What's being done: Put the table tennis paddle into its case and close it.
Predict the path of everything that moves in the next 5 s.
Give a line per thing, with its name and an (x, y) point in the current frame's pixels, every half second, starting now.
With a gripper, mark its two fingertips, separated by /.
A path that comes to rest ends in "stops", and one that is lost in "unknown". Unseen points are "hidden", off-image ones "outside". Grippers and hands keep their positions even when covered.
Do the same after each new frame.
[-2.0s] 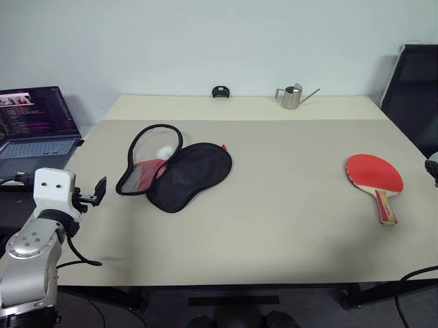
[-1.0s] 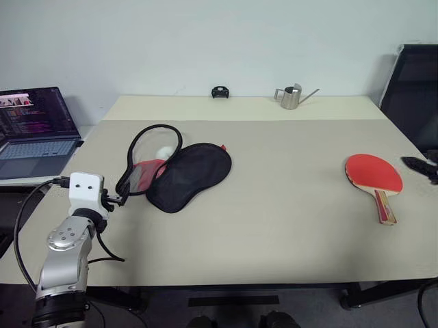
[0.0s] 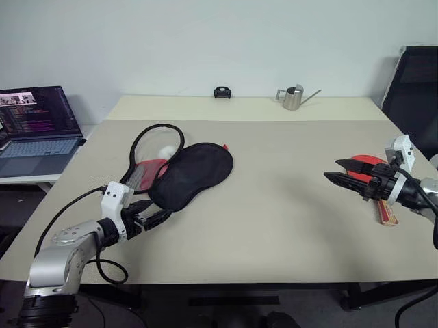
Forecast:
red and black paddle case: (176, 168) (180, 167) (184, 166) (199, 169) (219, 175) (236, 175) (243, 171) (248, 168) stops
red table tennis paddle: (377, 183) (380, 185) (384, 187) (387, 188) (388, 189) (386, 188) (382, 186) stops
white plush zipper charm: (168, 154) (172, 153) (176, 152) (184, 152) (194, 152) (208, 152) (214, 154) (219, 154) stops
left gripper: (153, 201)/(172, 210) (159, 195)/(175, 201) (166, 190)/(177, 194) (186, 192)/(192, 194) (210, 198)/(213, 200) (223, 201)/(229, 204) (224, 203)/(237, 208) (220, 211)/(237, 221) (215, 215)/(228, 230) (201, 187)/(211, 206) (186, 170)/(197, 188)
right gripper: (335, 161)/(324, 174) (334, 162)/(322, 174) (333, 162)/(321, 174) (336, 162)/(323, 174) (339, 161)/(326, 173) (341, 164)/(328, 175) (342, 164)/(329, 176) (343, 165)/(329, 176) (325, 177)/(317, 195) (319, 182)/(313, 201) (302, 183)/(289, 192)

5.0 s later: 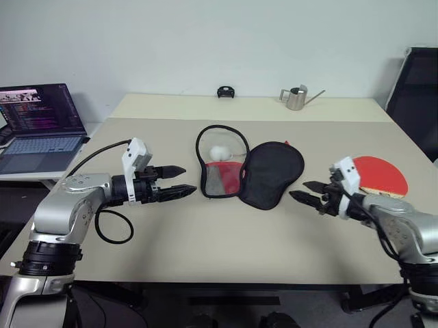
red and black paddle case: (250, 167) (250, 167) (246, 167) (244, 168) (244, 176) (250, 181) (257, 181) (260, 178) stops
white plush zipper charm: (220, 154) (220, 154) (217, 154) (215, 154) (216, 155) (220, 156) (225, 156) (227, 156) stops
left gripper: (186, 170)/(197, 188) (192, 165)/(199, 185) (196, 167)/(203, 187) (199, 168)/(205, 189) (203, 170)/(207, 193) (209, 176)/(213, 200) (218, 180)/(220, 204) (224, 181)/(226, 205) (226, 180)/(228, 204) (231, 179)/(234, 204) (239, 175)/(243, 201)
right gripper: (302, 183)/(289, 192) (289, 192)/(274, 197) (274, 192)/(264, 196) (263, 195)/(259, 196) (267, 201)/(265, 202) (283, 202)/(281, 203) (296, 199)/(294, 201) (302, 192)/(300, 194) (307, 188)/(303, 190) (325, 181)/(312, 184) (356, 177)/(333, 180)

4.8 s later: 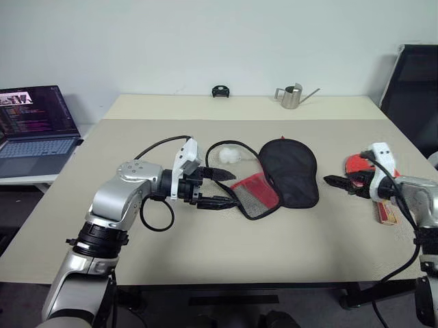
red table tennis paddle: (375, 182) (375, 182) (375, 182) (375, 182) (373, 183) (371, 182) (365, 161) (322, 146) (289, 156) (287, 163) (287, 164)
left gripper: (236, 177)/(240, 203) (243, 173)/(248, 199) (245, 172)/(250, 197) (244, 172)/(249, 197) (246, 172)/(250, 199) (243, 172)/(247, 198) (233, 171)/(237, 197) (223, 171)/(229, 195) stops
right gripper: (346, 174)/(323, 178) (372, 181)/(347, 185) (385, 191)/(361, 194) (384, 192)/(360, 195) (382, 196)/(365, 198) (379, 197)/(368, 199) (374, 178)/(362, 180) (331, 165)/(320, 167) (300, 172)/(288, 174) (296, 181)/(285, 182) (297, 180)/(280, 180)

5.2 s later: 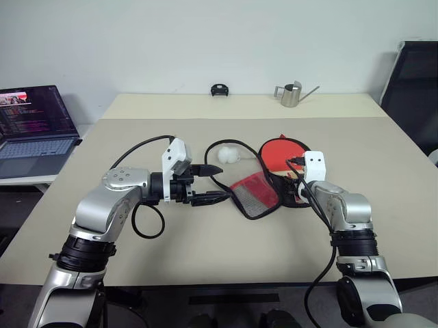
red and black paddle case: (261, 178) (261, 178) (262, 178) (263, 178) (264, 178) (269, 174) (277, 170) (284, 170) (291, 171) stops
left gripper: (223, 171)/(231, 195) (209, 167)/(221, 187) (192, 162)/(209, 176) (190, 172)/(208, 182) (197, 173)/(214, 181) (217, 163)/(233, 172) (231, 154)/(247, 165) (240, 150)/(255, 163) (248, 146)/(264, 160) (239, 147)/(254, 163) (217, 147)/(232, 165)
right gripper: (298, 179)/(278, 180) (299, 167)/(279, 177) (299, 155)/(284, 176) (302, 155)/(290, 179) (315, 154)/(305, 178) (319, 152)/(308, 177) (329, 149)/(315, 173) (338, 152)/(321, 172) (346, 156)/(326, 172) (338, 160)/(318, 171) (328, 165)/(309, 171)

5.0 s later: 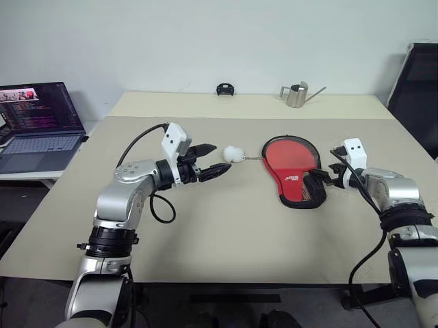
red and black paddle case: (294, 171) (290, 170) (285, 169) (285, 169) (274, 191) (260, 214) (262, 226) stops
red table tennis paddle: (292, 165) (288, 164) (283, 164) (283, 164) (272, 185) (259, 208) (261, 219) stops
white plush zipper charm: (234, 154) (230, 155) (227, 155) (227, 156) (227, 157) (229, 167) (229, 175) stops
left gripper: (217, 147)/(232, 165) (215, 146)/(230, 164) (216, 146)/(231, 164) (203, 169)/(216, 189) (205, 197)/(211, 221) (205, 213)/(208, 240) (210, 220)/(211, 249) (211, 222)/(212, 251) (211, 222)/(212, 251) (214, 216)/(218, 243) (197, 184)/(210, 201)
right gripper: (328, 165)/(309, 171) (320, 172)/(301, 177) (311, 174)/(296, 177) (300, 175)/(296, 178) (285, 200)/(283, 202) (272, 223)/(270, 226) (274, 236)/(271, 239) (274, 238)/(271, 241) (299, 240)/(277, 245) (313, 219)/(294, 232) (277, 190)/(262, 208)

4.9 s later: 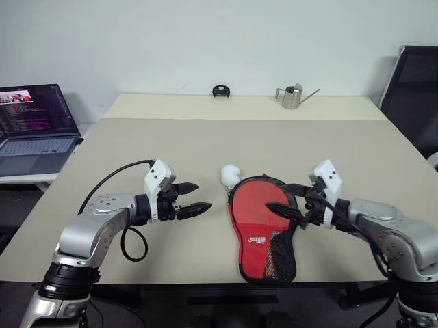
white plush zipper charm: (231, 176) (231, 176) (229, 176) (232, 176) (234, 176) (237, 178) (224, 180) (228, 184) (235, 176) (247, 170) (248, 167)
left gripper: (199, 187)/(212, 204) (186, 176)/(203, 190) (197, 154)/(216, 165) (212, 164)/(230, 175) (227, 172)/(242, 183) (234, 176)/(242, 182) (224, 178)/(230, 184) (230, 185)/(234, 190) (235, 177)/(241, 181) (245, 170)/(251, 175) (247, 167)/(253, 172)
right gripper: (280, 187)/(265, 204) (265, 204)/(251, 223) (264, 200)/(249, 218) (264, 199)/(248, 216) (264, 198)/(247, 214) (262, 197)/(245, 213) (261, 196)/(245, 213) (259, 197)/(243, 215) (253, 197)/(236, 213) stops

